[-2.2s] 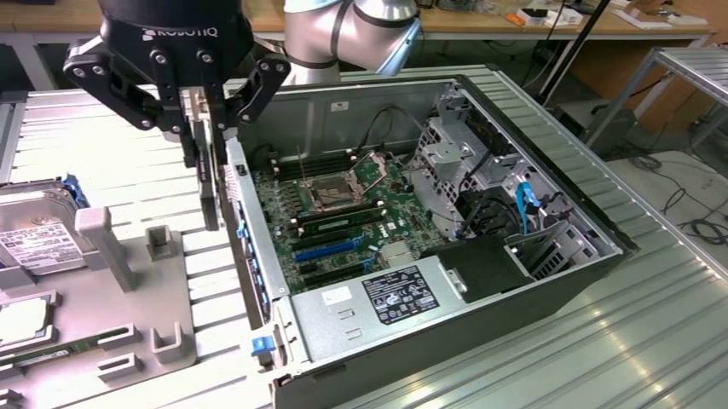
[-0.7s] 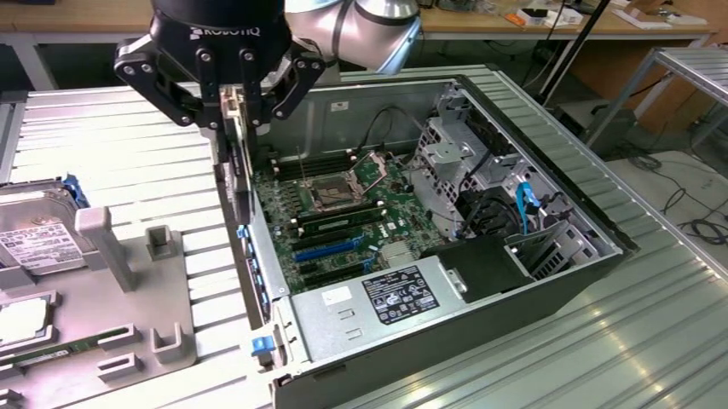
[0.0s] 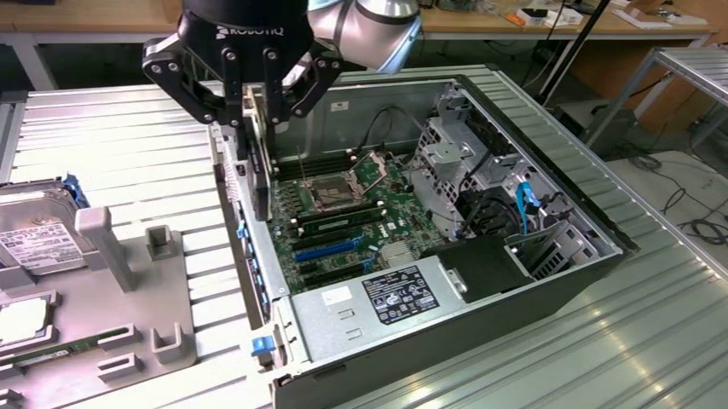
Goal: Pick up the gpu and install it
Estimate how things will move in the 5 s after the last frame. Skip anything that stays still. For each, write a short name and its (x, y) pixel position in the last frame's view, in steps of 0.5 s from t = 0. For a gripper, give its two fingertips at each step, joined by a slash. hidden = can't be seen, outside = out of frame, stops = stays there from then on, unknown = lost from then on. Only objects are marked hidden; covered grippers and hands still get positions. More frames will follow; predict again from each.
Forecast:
graphics card with black cooler: (258, 158) (270, 157) (284, 155) (298, 152) (310, 151) (323, 149) (336, 148) (353, 145) (368, 143) (380, 141) (389, 139)
gripper: (264, 149)/(243, 150) (278, 147)/(258, 148) (289, 145)/(269, 147) (304, 143)/(285, 145) (314, 142)/(295, 143) (327, 140)/(308, 142) (338, 138)/(320, 140) (355, 136)/(338, 137) (374, 133)/(357, 135) (388, 131)/(372, 133) (398, 130)/(382, 131)

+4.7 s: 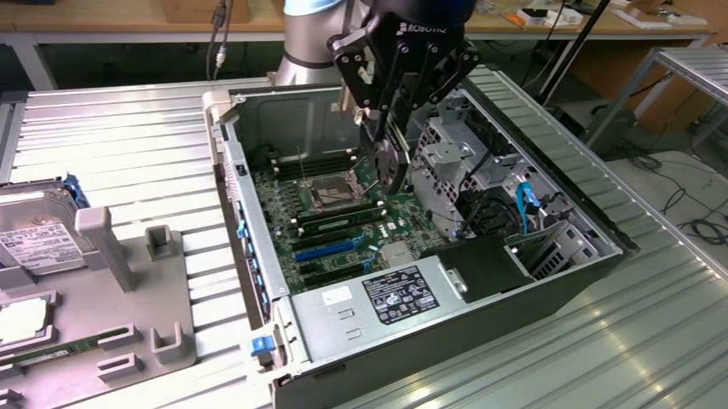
gripper: (392, 131)/(376, 132) (401, 129)/(386, 131) (410, 128)/(394, 130) stops

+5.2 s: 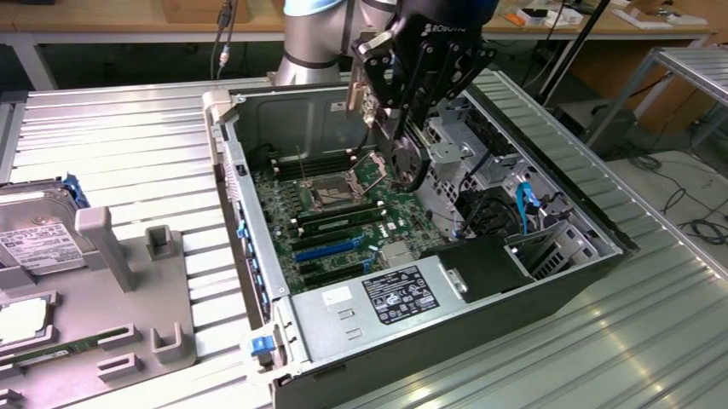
graphics card with black cooler: (396, 136) (394, 136) (392, 135) (389, 134) (385, 132) (380, 131) (376, 130) (372, 130) (368, 130) stops

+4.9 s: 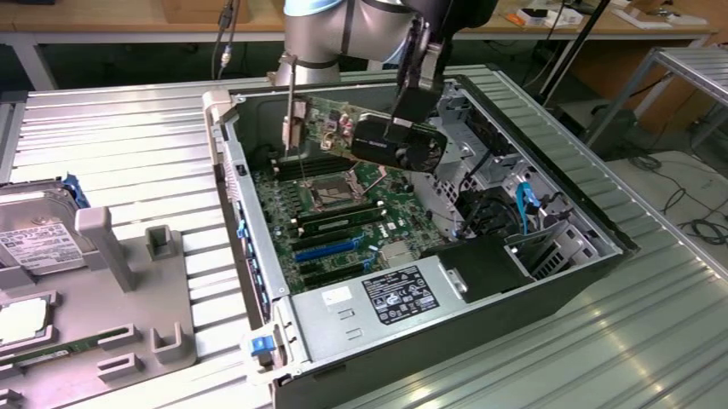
graphics card with black cooler: (364, 132) (363, 136) (363, 139) (362, 143) (361, 147) (360, 149) (358, 150) (357, 151) (355, 152) (353, 153) (351, 157)
gripper: (396, 125)/(394, 135) (394, 125)/(395, 136) (393, 125)/(395, 137) (392, 126)/(396, 137) (391, 126)/(397, 138) (390, 127)/(398, 138) (390, 127)/(398, 138) (389, 128)/(397, 139) (386, 131)/(392, 143) (382, 132)/(388, 143) (379, 136)/(385, 147)

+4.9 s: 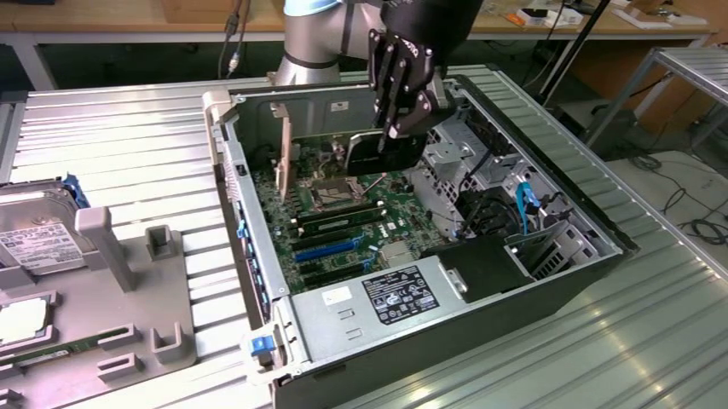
graphics card with black cooler: (351, 157) (351, 159) (350, 161) (349, 162) (349, 165) (348, 168) (348, 170) stops
gripper: (380, 135)/(386, 146) (378, 138)/(384, 149) (377, 140)/(383, 151) (377, 140)/(383, 151) (377, 141)/(383, 151) (376, 144)/(382, 155) (375, 148)/(381, 159) (374, 150)/(379, 161) stops

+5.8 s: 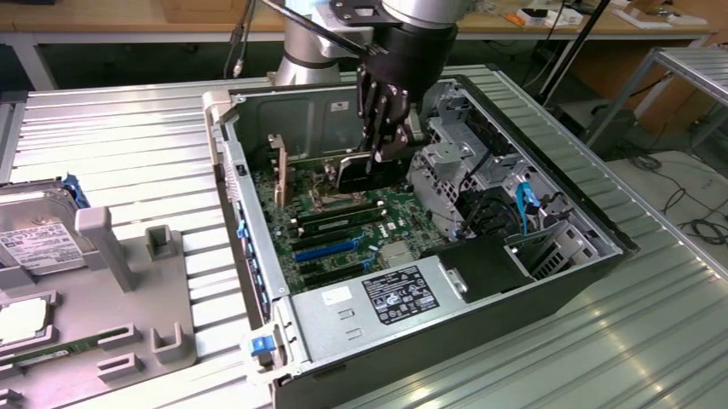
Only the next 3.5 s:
graphics card with black cooler: (344, 180) (343, 183) (342, 187) (342, 190) (341, 195) (339, 202) (336, 209) (334, 215)
gripper: (368, 159)/(373, 169) (367, 162)/(372, 172) (367, 163)/(372, 173) (366, 169)/(371, 179) (365, 173)/(370, 183) (362, 180)/(367, 190) (359, 189)/(363, 199) (357, 196)/(361, 206)

